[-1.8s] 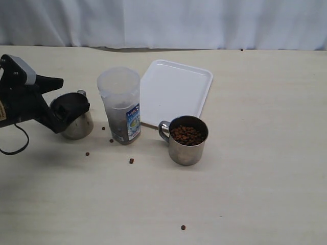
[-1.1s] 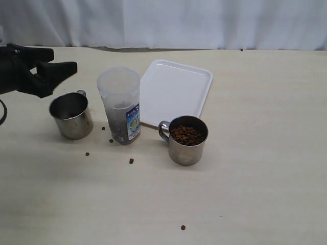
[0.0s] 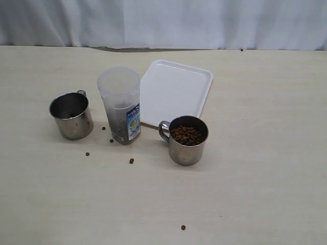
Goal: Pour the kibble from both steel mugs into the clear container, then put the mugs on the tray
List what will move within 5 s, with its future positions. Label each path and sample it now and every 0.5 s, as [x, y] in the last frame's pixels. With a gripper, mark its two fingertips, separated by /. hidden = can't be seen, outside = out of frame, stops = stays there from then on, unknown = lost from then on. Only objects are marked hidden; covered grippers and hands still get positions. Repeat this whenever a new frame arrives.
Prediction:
robot's right gripper: outside outside outside outside outside [293, 136]/[296, 135] [227, 142]/[229, 141] [223, 147]/[224, 146] [225, 154]/[227, 153] [211, 160]/[219, 149] [206, 149]/[221, 130]

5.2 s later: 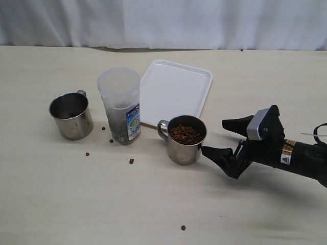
steel mug: [185, 139] [183, 137] [181, 134] [180, 131] [179, 128] [179, 125] [180, 123] [182, 121] [183, 119] [193, 92] [201, 52]
white plastic tray: [173, 95] [172, 94] [172, 93] [172, 91] [172, 90] [172, 88] [172, 87] stops
robot's right gripper: [204, 147]/[219, 127] [183, 153]/[199, 132] [181, 152]/[197, 130] [176, 138]/[191, 116] [170, 136]/[185, 115] [170, 138]/[184, 117] [169, 131]/[184, 111] [169, 129]/[183, 113] [168, 131]/[181, 114] [176, 111]/[191, 94] [180, 62]/[198, 41]

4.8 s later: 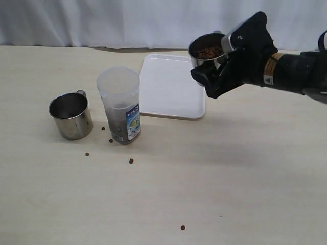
steel mug: [208, 57] [190, 45] [171, 34] [167, 35] [166, 39] [157, 45] [155, 44] [154, 44] [146, 44] [142, 43] [139, 45]
robot's right gripper: [195, 72]/[215, 55] [160, 59]/[177, 33] [159, 47]/[176, 20] [159, 47]/[176, 20] [167, 54]/[182, 25] [151, 70]/[160, 40] [154, 65]/[162, 33] [156, 69]/[160, 37] [149, 59]/[152, 25] [143, 63]/[142, 29] [144, 65]/[140, 31]

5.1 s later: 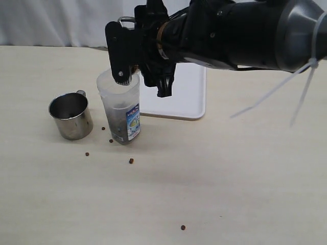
steel mug: [138, 45] [134, 42] [130, 42] [129, 41] [128, 40] [128, 38] [126, 39] [125, 39] stops
robot's right gripper: [144, 64]/[139, 31] [140, 58]/[133, 24] [137, 58]/[126, 25] [138, 57]/[125, 25] [139, 55]/[124, 24] [139, 53]/[123, 22] [137, 53]/[119, 23] [137, 55]/[118, 27] [138, 53]/[117, 26] stops

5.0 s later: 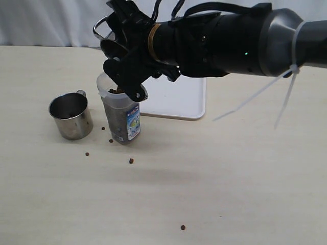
steel mug: [124, 39] [123, 38] [123, 37] [120, 36] [116, 36] [115, 34] [114, 32] [114, 32] [116, 33] [121, 37] [120, 36]
robot's right gripper: [138, 52]/[116, 26] [138, 50]/[115, 26] [138, 48]/[115, 24] [138, 46]/[112, 24] [134, 42]/[106, 23] [131, 41]/[102, 22] [131, 38]/[101, 21] [131, 37]/[100, 22] [137, 45]/[107, 31] [137, 42]/[107, 30] [137, 44]/[108, 26]

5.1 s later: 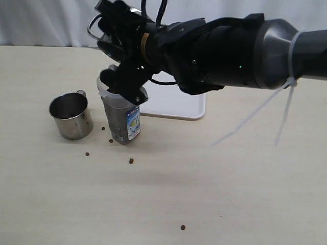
steel mug: [120, 36] [175, 36] [229, 57] [207, 54] [198, 57] [192, 59] [190, 62] [188, 63] [190, 62] [189, 59] [189, 59]
robot's right gripper: [138, 45]/[113, 21] [190, 51]/[204, 22] [215, 64]/[237, 55] [195, 57]/[215, 51] [186, 61]/[205, 57] [181, 55]/[199, 50] [179, 61]/[197, 55] [178, 63]/[196, 57] [181, 62]/[201, 57] [184, 37]/[207, 35] [244, 10]/[261, 6]

